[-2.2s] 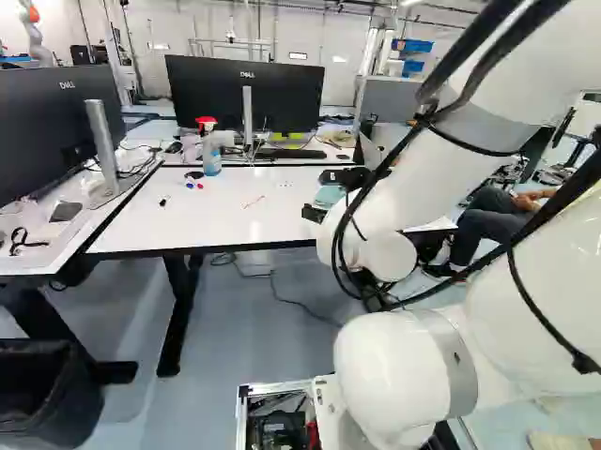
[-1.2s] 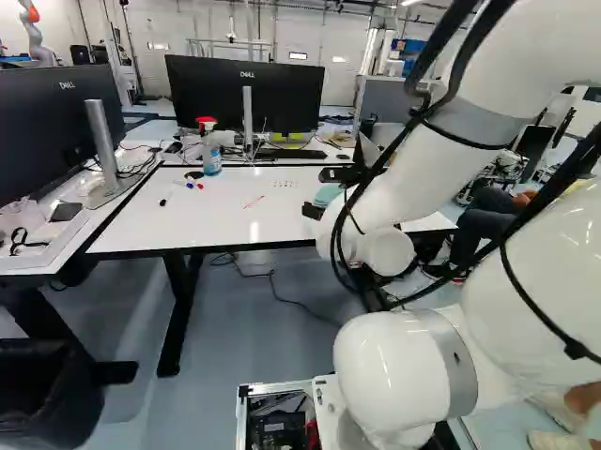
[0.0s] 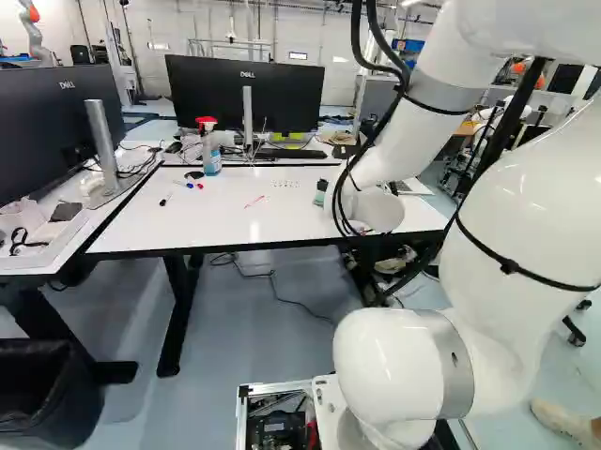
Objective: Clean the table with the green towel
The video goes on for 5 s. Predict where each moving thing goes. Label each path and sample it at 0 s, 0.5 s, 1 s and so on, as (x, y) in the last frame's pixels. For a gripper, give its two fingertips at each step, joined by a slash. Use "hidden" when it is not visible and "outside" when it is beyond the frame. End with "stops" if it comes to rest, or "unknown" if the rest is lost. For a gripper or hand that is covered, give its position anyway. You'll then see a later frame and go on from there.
green towel: (337, 197) (337, 197) (337, 197) (337, 197) (337, 197) (337, 197) (338, 196) (339, 196) (338, 193) (333, 186) (323, 179)
robot's right gripper: (324, 183)/(361, 185) (329, 177)/(365, 180) (330, 177)/(364, 180) (327, 183)/(359, 185) (326, 191)/(358, 194) (327, 194)/(359, 196) (329, 194)/(356, 197) (338, 196)/(346, 196) (339, 190)/(346, 191) (332, 177)/(340, 178) (323, 171)/(330, 171)

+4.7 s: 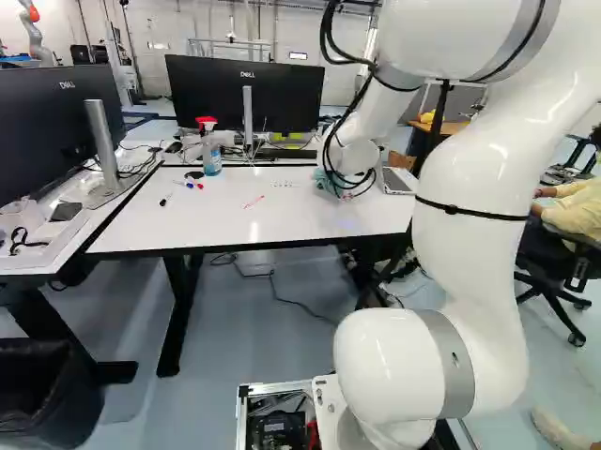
green towel: (330, 182) (318, 177) (311, 178) (307, 180) (307, 182) (306, 182) (306, 182) (300, 181) (291, 181) (280, 181) (277, 184)
robot's right gripper: (328, 174)/(335, 174) (319, 170)/(326, 170) (309, 171)/(316, 171) (305, 176)/(311, 176) (305, 180)/(312, 180) (305, 181)/(312, 181) (305, 181)/(312, 181) (300, 179)/(306, 179) (288, 178)/(295, 178) (277, 178)/(284, 177) (273, 182)/(280, 181)

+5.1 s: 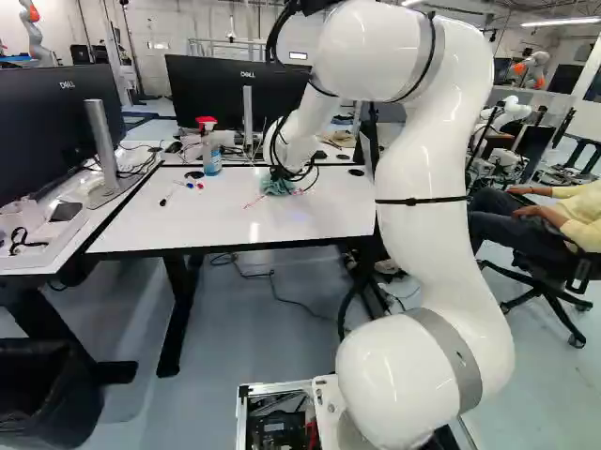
green towel: (277, 185) (288, 186) (299, 186) (297, 182) (286, 181) (277, 182) (276, 184) (286, 186) (295, 187) (302, 186) (305, 184)
robot's right gripper: (275, 182)/(282, 182) (286, 184)/(293, 183) (298, 183)/(304, 183) (295, 179)/(302, 179) (284, 178)/(291, 178) (273, 179)/(280, 178) (270, 183)/(277, 182) (281, 185)/(288, 184) (293, 185)/(300, 184) (303, 183)/(310, 183) (303, 180)/(310, 180)

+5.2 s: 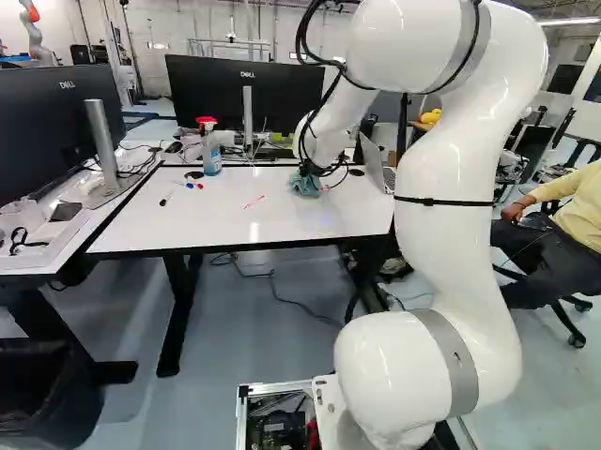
robot's right gripper: (303, 178)/(310, 178) (306, 181)/(314, 181) (313, 184)/(321, 184) (314, 186)/(321, 186) (306, 171)/(314, 171) (300, 167)/(307, 167) (297, 169)/(304, 169) (294, 176)/(301, 176) (294, 177)/(301, 177) stops

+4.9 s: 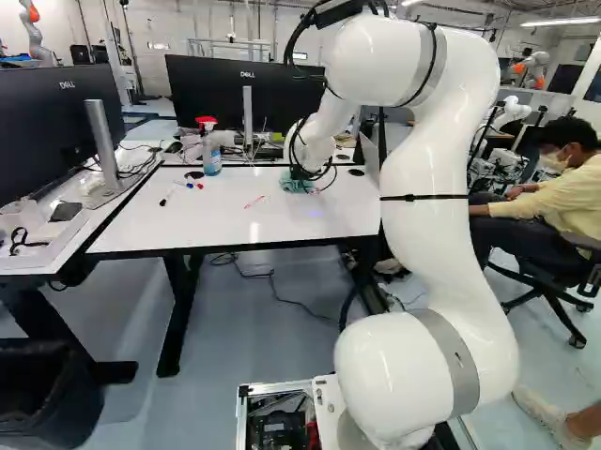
green towel: (297, 182) (297, 182) (293, 181) (283, 181) (273, 184) (283, 184) (293, 184) (300, 184) (293, 180) (281, 179) (274, 182)
robot's right gripper: (295, 182)/(301, 181) (295, 181)/(301, 181) (291, 180)/(298, 180) (280, 179)/(286, 179) (273, 182)/(280, 182) (281, 185)/(288, 184) (293, 185)/(300, 184) (299, 182)/(305, 182) (290, 178)/(297, 178) (279, 177)/(286, 177) (270, 180)/(277, 179)

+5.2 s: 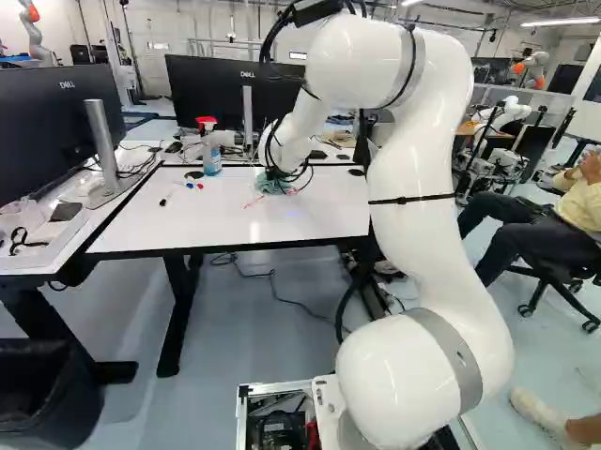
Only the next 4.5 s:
green towel: (271, 183) (282, 185) (293, 186) (300, 186) (303, 186) (304, 188) (306, 190) (303, 190) (292, 185) (279, 181)
robot's right gripper: (270, 182)/(277, 181) (280, 184)/(287, 184) (292, 184)/(299, 184) (302, 184)/(308, 184) (302, 180)/(309, 180) (302, 183)/(310, 182) (305, 186)/(312, 186) (303, 187)/(311, 187) (290, 179)/(298, 179) (276, 176)/(283, 176)

